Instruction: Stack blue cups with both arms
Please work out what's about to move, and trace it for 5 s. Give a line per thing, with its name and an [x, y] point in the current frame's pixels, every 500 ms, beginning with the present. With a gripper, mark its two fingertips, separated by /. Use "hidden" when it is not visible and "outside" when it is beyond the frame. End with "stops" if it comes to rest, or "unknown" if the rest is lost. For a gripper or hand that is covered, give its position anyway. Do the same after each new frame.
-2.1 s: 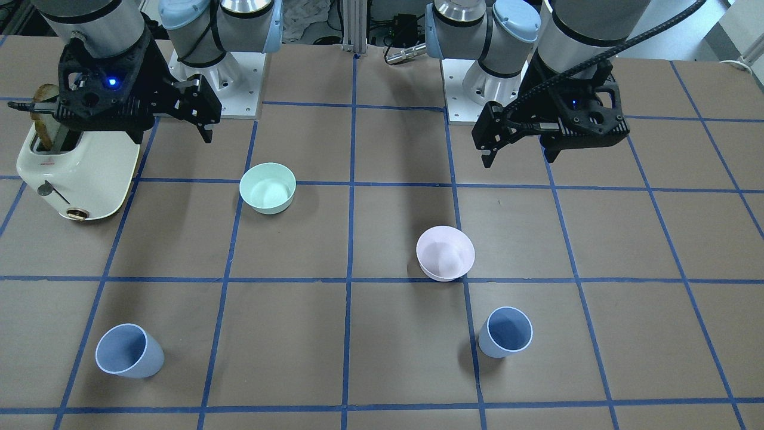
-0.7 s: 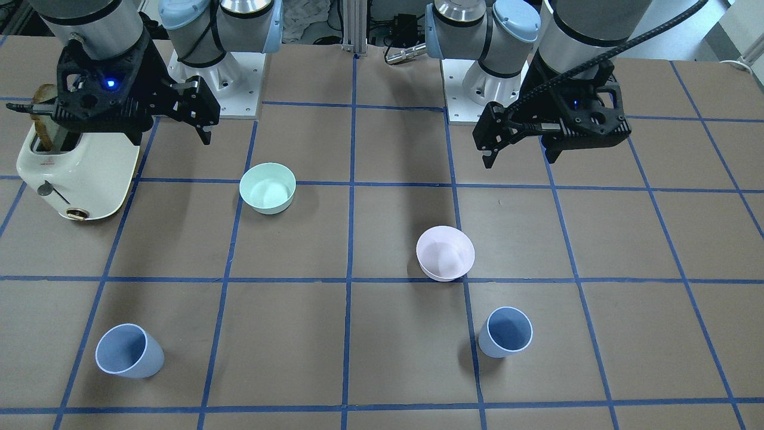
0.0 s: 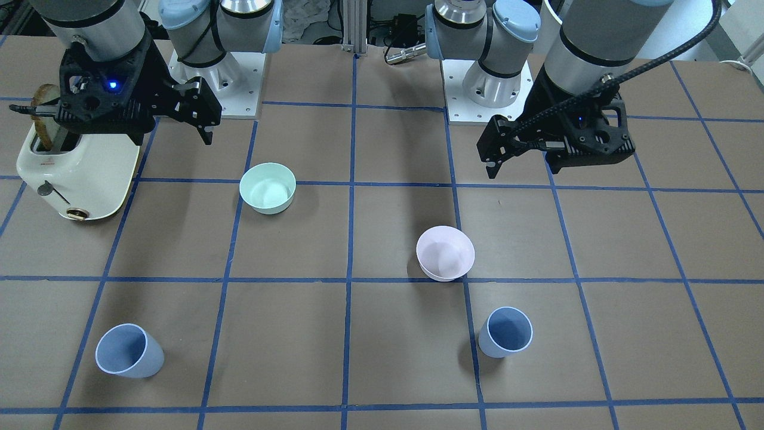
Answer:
blue cup: [505, 332] [505, 332] [505, 332] [505, 332] [505, 332] [501, 330] [443, 302] [385, 273] [356, 264] [349, 269] [346, 270]
blue cup: [129, 351] [129, 351] [129, 351] [129, 351] [129, 351] [129, 351] [129, 351] [129, 351] [129, 348] [128, 341] [131, 318]
robot's left gripper: [548, 169]/[491, 174] [545, 221]/[489, 225] [536, 299]/[482, 301] [515, 328]/[464, 329] [499, 331]/[465, 329] [487, 329]/[485, 329] [429, 307]/[426, 307] [346, 266]/[343, 266] [334, 265]/[332, 266] [340, 266]/[327, 269] [381, 225]/[335, 233]
robot's right gripper: [208, 141]/[145, 141] [209, 141]/[146, 142] [191, 149]/[129, 149] [165, 179]/[103, 176] [140, 226]/[77, 228] [132, 282]/[70, 288] [122, 312]/[62, 317] [111, 337]/[53, 343] [128, 349]/[76, 356] [115, 348]/[103, 350] [105, 323]/[102, 324]

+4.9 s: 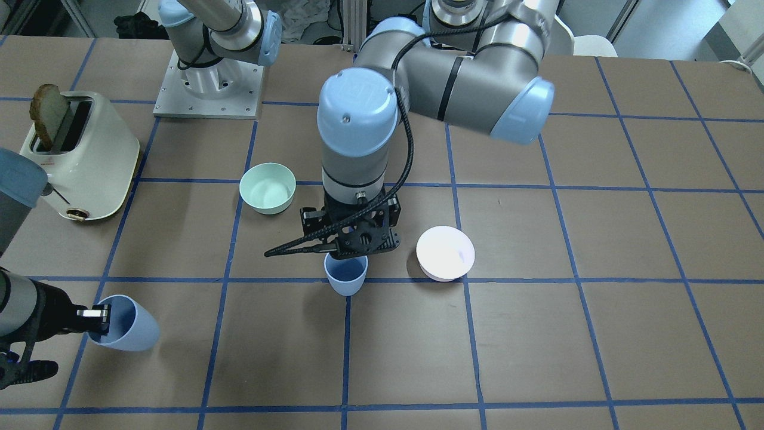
blue cup: [124, 324] [185, 273] [240, 240] [283, 238] [327, 236] [355, 237] [352, 242] [350, 246] [346, 253] stops
robot's left gripper: [373, 233]/[330, 241] [458, 161]/[401, 166] [502, 156]/[446, 159] [528, 157]/[471, 159] stops
robot's right gripper: [106, 327]/[103, 327] [128, 274]/[125, 275] [246, 231]/[243, 231] [315, 218]/[312, 218] [333, 229]/[330, 228] [332, 232]/[329, 231] [325, 236]/[323, 236] [327, 241]/[324, 240] [334, 242]/[313, 240] [320, 246]/[266, 241] [269, 211]/[209, 210]

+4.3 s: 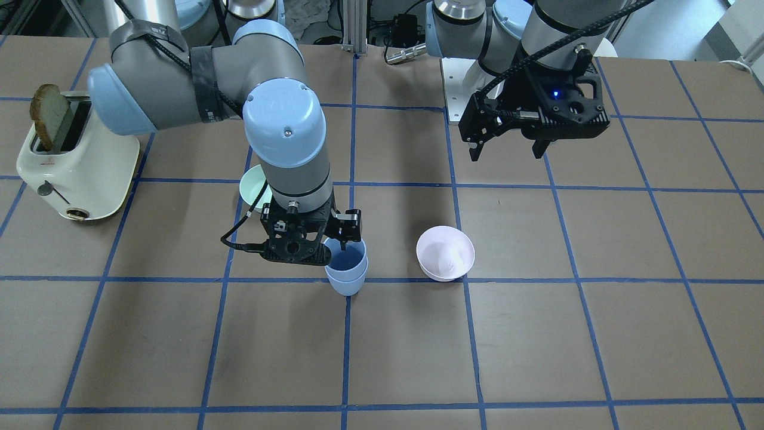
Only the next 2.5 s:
robot's right gripper: [339, 244]/[296, 240] [292, 231]/[234, 228] [244, 199]/[183, 197] [218, 183]/[157, 178] [201, 172]/[141, 165] [204, 159]/[145, 153]

